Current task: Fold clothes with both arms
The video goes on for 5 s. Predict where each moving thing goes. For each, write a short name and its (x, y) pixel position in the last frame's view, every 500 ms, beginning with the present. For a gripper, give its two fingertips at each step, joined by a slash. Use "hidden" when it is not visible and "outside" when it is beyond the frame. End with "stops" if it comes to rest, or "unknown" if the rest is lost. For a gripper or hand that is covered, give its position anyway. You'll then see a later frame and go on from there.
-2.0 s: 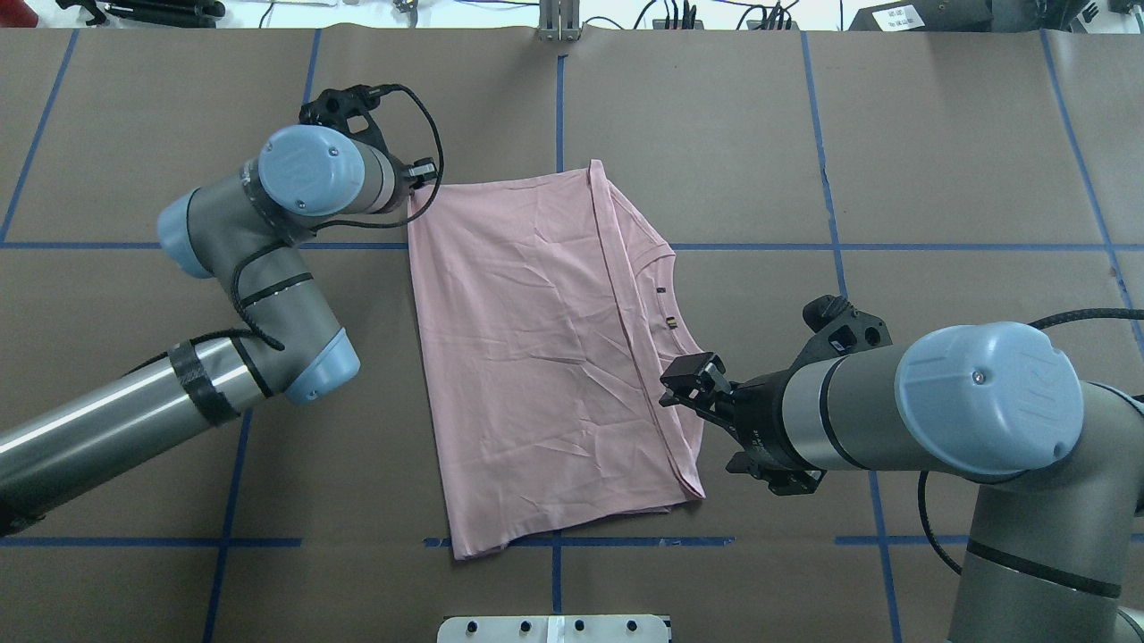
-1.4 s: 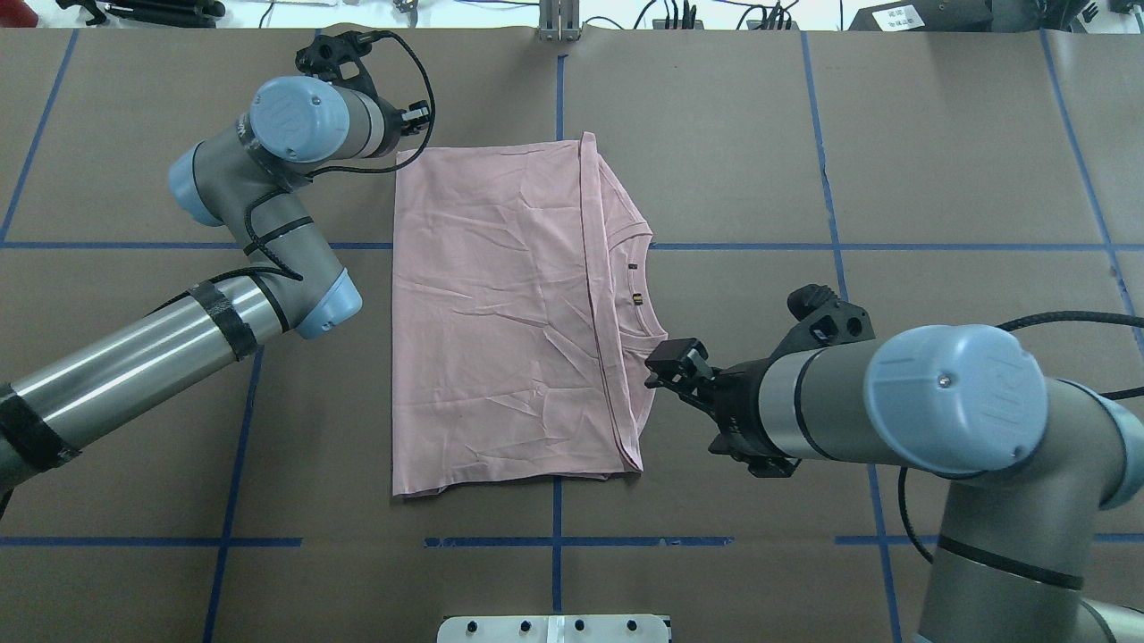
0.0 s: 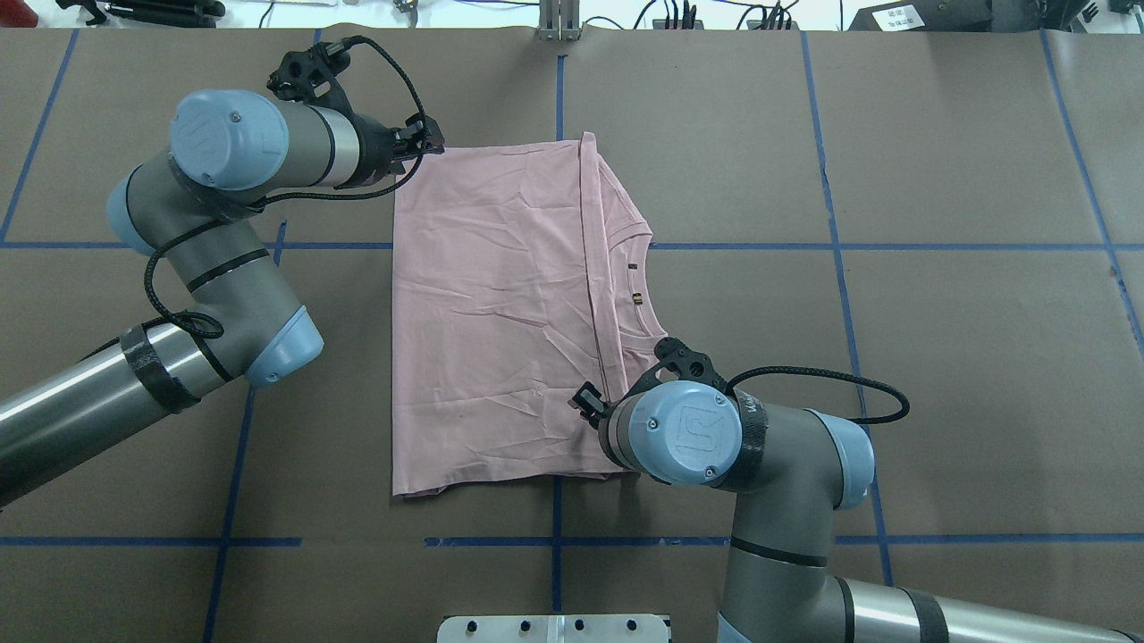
pink shirt: (513, 314) (513, 314) (513, 314) (517, 318) (521, 322) (524, 325) (525, 327) stops
robot's left gripper: (404, 166)/(439, 147) (407, 171)/(442, 152) (410, 176)/(445, 157) (407, 180)/(442, 161) (416, 263)/(451, 239) (416, 421)/(457, 390) (395, 482)/(437, 446) (396, 502)/(433, 470) (399, 508)/(432, 479) (403, 511)/(430, 488) (421, 499)/(422, 498)
robot's right gripper: (591, 414)/(634, 452) (603, 420)/(642, 454) (618, 430)/(630, 440) (620, 431)/(623, 434) (624, 430)/(627, 432) (632, 440)/(635, 442) stops

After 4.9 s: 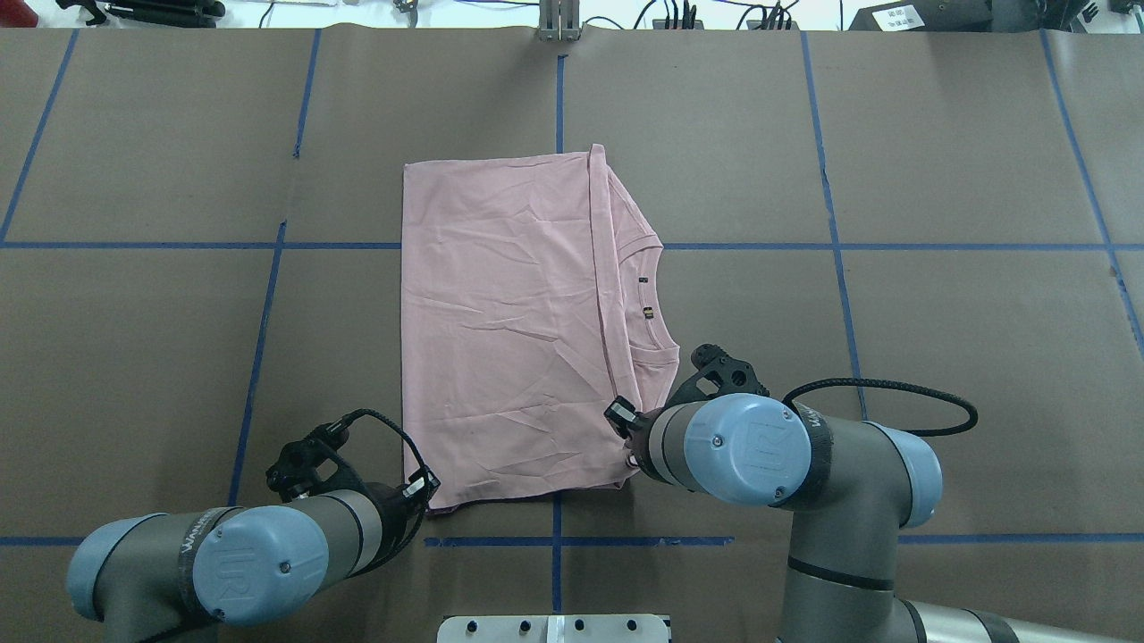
pink shirt: (527, 329) (544, 363) (565, 405) (576, 378) (577, 350) (577, 337) (579, 328) (582, 320) stops
robot's left gripper: (420, 499)/(421, 498) (430, 501)/(431, 500) (423, 542)/(424, 540) (468, 435)/(469, 433) (477, 323)/(478, 322) (475, 270)/(476, 269) (440, 238)/(450, 230) (392, 218)/(437, 192) (330, 199)/(388, 184) (81, 176)/(144, 192) outside
robot's right gripper: (633, 441)/(637, 444) (640, 462)/(643, 465) (661, 528)/(664, 531) (668, 421)/(672, 424) (654, 322)/(657, 325) (650, 263)/(653, 266) (652, 218)/(663, 229) (661, 150)/(704, 181) (758, 138)/(812, 170) (994, 163)/(1056, 172) outside

